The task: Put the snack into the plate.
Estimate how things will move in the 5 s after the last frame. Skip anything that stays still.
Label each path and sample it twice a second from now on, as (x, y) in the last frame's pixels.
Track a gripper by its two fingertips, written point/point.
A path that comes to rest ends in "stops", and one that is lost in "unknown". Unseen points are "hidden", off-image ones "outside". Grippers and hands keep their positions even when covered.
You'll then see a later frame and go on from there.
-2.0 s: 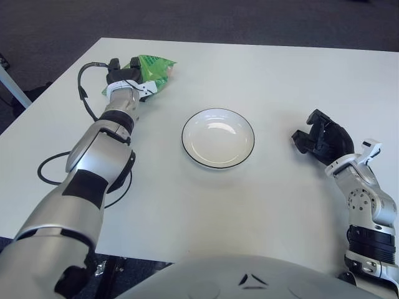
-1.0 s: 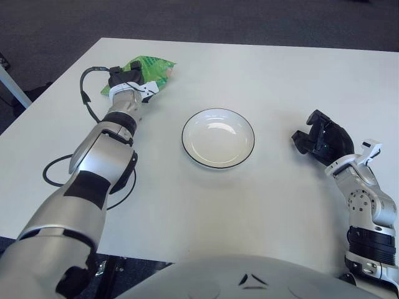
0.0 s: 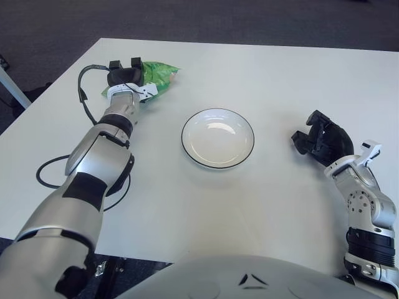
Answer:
green chip bag: (142, 81) (142, 82) (149, 84) (157, 86) (164, 89) (168, 91) stops
left gripper: (146, 97)/(138, 69) (143, 98)/(140, 70) (147, 98)/(147, 75) (152, 96)/(153, 77) (158, 93)/(160, 77) (162, 87)/(162, 73) (163, 81)/(164, 68) (165, 75)/(165, 62) (170, 73)/(173, 60) (173, 87)/(175, 70) (175, 96)/(176, 69)

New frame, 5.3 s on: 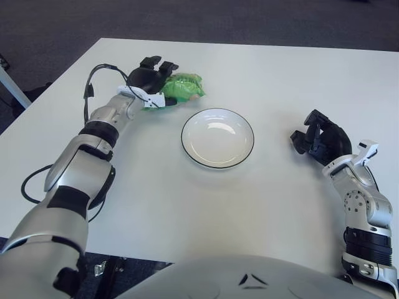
green chip bag: (170, 91) (173, 88) (172, 88) (171, 87) (170, 86) (169, 87) (174, 84) (188, 69) (205, 74) (210, 95) (215, 116)
left gripper: (176, 101)/(177, 68) (178, 106)/(175, 66) (181, 106)/(175, 70) (185, 107)/(175, 74) (180, 102)/(174, 76) (179, 98)/(176, 75) (183, 92)/(185, 70) (189, 77)/(194, 53) (199, 84)/(211, 60) (199, 101)/(217, 81) (199, 117)/(223, 102)

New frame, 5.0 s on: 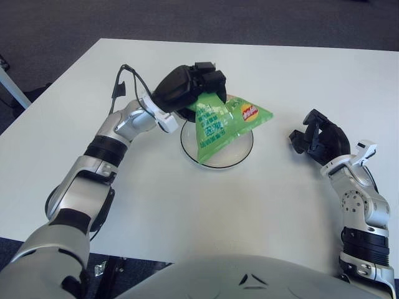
green chip bag: (215, 116) (215, 131) (216, 137) (216, 138) (217, 138) (218, 141) (219, 145) stops
left gripper: (199, 117)/(223, 102) (203, 134)/(227, 120) (206, 142)/(230, 130) (208, 143)/(231, 131) (208, 144)/(232, 132) (204, 154)/(234, 135) (198, 164)/(239, 137) (184, 155)/(248, 128) (174, 133)/(247, 110) (167, 115)/(230, 78) (161, 98)/(213, 45)

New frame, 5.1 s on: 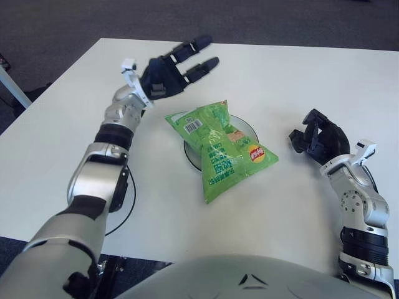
left gripper: (160, 94)/(210, 39) (162, 83)/(188, 34) (164, 75)/(176, 54) (164, 82)/(171, 78) (166, 93)/(171, 91) (168, 95)/(173, 93) (166, 94)/(172, 92) (165, 92)/(172, 89) (164, 97)/(170, 93) (159, 105)/(164, 101) (158, 107)/(163, 102)
right gripper: (291, 134)/(304, 122) (292, 134)/(304, 122) (292, 134)/(305, 122) (293, 133)/(306, 122) (297, 132)/(310, 121) (306, 132)/(316, 121) (314, 130)/(326, 119) (314, 125)/(328, 115) (311, 123)/(322, 112) (309, 124)/(318, 112) (309, 125)/(317, 113)

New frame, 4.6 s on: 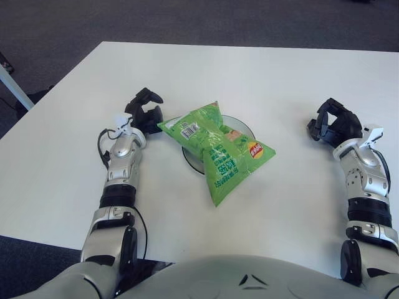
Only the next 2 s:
right gripper: (309, 125)/(317, 112) (309, 125)/(317, 113) (306, 128)/(310, 116) (302, 120)/(303, 117) (301, 119)/(303, 116)

